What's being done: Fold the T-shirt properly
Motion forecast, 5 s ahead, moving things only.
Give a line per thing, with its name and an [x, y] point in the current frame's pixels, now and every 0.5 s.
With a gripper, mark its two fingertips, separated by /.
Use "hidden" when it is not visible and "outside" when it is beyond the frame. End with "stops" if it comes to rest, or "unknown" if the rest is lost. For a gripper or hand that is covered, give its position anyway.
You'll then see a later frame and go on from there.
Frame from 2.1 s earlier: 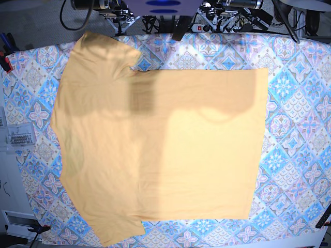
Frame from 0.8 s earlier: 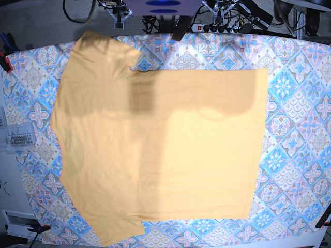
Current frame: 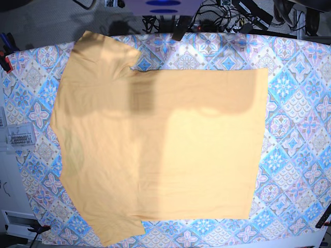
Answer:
robot's left gripper: [219, 1]/[219, 1] outside outside [232, 11]/[231, 11] [237, 30]/[236, 30] [240, 41]/[239, 41] [242, 46]/[238, 46] [247, 63]/[239, 63] [255, 65]/[247, 63] [255, 66]/[248, 62] [251, 69]/[244, 67]
robot's right gripper: [125, 1]/[124, 1] outside outside outside [102, 19]/[102, 19] [94, 30]/[93, 30] [97, 51]/[95, 51] [88, 58]/[86, 59] [80, 57]/[78, 58] stops

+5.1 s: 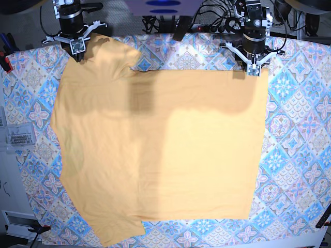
robot's left gripper: [251, 66]/[243, 65] [256, 64]/[249, 67] [254, 64]/[249, 68] [253, 64]/[250, 68] [258, 66]/[256, 71] [257, 75]/[255, 80] [248, 78]/[246, 82] [246, 79]/[244, 83] [244, 74]/[243, 74] [251, 73]/[251, 74] [252, 74]/[251, 74]
robot's right gripper: [79, 55]/[77, 56] [80, 56]/[77, 56] [80, 56]/[78, 56] [80, 55]/[78, 56] [80, 55]/[78, 56] [80, 55]/[78, 56] [80, 56]/[77, 57] [80, 56]/[77, 56] [80, 56]/[75, 57] [77, 61]/[67, 61] [79, 49]/[66, 48]

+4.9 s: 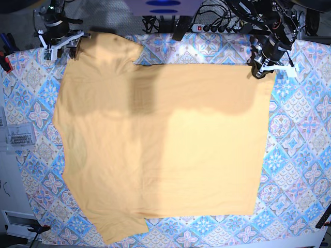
yellow T-shirt: [158, 137] [159, 137] [159, 137] [159, 137] [160, 135] [162, 129] [165, 121] [167, 114] [167, 123] [167, 132] [167, 140]
robot's left gripper: [251, 74]/[251, 74] [254, 74]/[254, 75] [254, 74]/[254, 75] [254, 74]/[254, 75] [254, 73]/[254, 74] [257, 59]/[256, 59] [256, 47]/[256, 47] [260, 37]/[260, 37] [267, 57]/[267, 57] [269, 82]/[269, 82] [267, 94]/[266, 94]
robot's right gripper: [77, 51]/[64, 50] [85, 49]/[73, 48] [88, 44]/[76, 43] [95, 44]/[87, 44] [90, 45]/[90, 45] [80, 45]/[79, 45] [75, 33]/[75, 33] [77, 29]/[77, 29] [75, 53]/[74, 53] [72, 81]/[71, 81] [74, 97]/[74, 97]

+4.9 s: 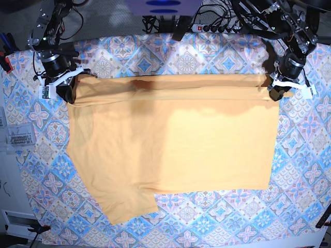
robot's left gripper: [270, 94]/[269, 94] [268, 102]/[268, 103] [263, 99]/[262, 100] [264, 103]/[260, 106] [262, 93]/[257, 96] [261, 81]/[256, 84] [258, 66]/[255, 71] [261, 77]/[257, 81] [261, 74]/[258, 79] [266, 68]/[263, 73] [268, 77]/[266, 82]
robot's right gripper: [74, 96]/[73, 96] [78, 102]/[77, 102] [86, 111]/[85, 111] [88, 111]/[82, 110] [88, 101]/[82, 100] [89, 92]/[82, 92] [89, 91]/[82, 92] stops

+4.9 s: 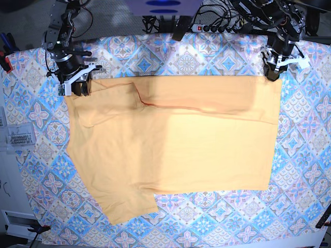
yellow T-shirt: [167, 140] [167, 140] [167, 140] [167, 140] [167, 139] [167, 139] [167, 139] [163, 132] [162, 120] [161, 110] [161, 105]
robot's left gripper: [268, 73]/[266, 78] [270, 82]/[268, 87] [266, 83]/[266, 83] [266, 82]/[266, 83] [265, 81]/[265, 81] [265, 81]/[265, 81] [265, 81]/[265, 81] [268, 72]/[268, 72] [266, 56]/[265, 56] [265, 42]/[264, 43] [267, 39]/[266, 39]
robot's right gripper: [89, 89]/[82, 89] [89, 89]/[82, 89] [90, 83]/[82, 84] [86, 78]/[77, 79] [78, 77]/[66, 72] [85, 83]/[71, 76] [83, 85]/[80, 83] [76, 73]/[76, 73] [71, 60]/[71, 60] [71, 50]/[70, 50] [71, 45]/[70, 45]

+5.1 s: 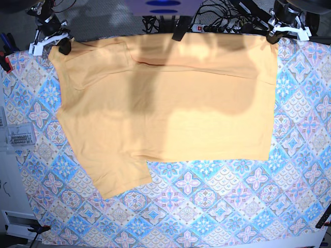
robot's left gripper: [267, 38]/[267, 39] [267, 38]/[267, 39] [268, 37]/[265, 39] [266, 35]/[263, 38] [260, 20]/[257, 23] [262, 31]/[258, 33] [262, 33]/[257, 35] [261, 47]/[256, 49] [267, 75]/[262, 77] [279, 100]/[273, 102] [284, 119]/[278, 121]
robot's right gripper: [71, 45]/[70, 45] [70, 44]/[67, 43] [71, 46]/[63, 42] [73, 49]/[61, 43] [73, 49]/[61, 43] [68, 49]/[56, 42] [58, 48]/[47, 40] [57, 57]/[45, 49] [71, 75]/[55, 72] [75, 97]/[58, 97] [71, 116]/[53, 115]

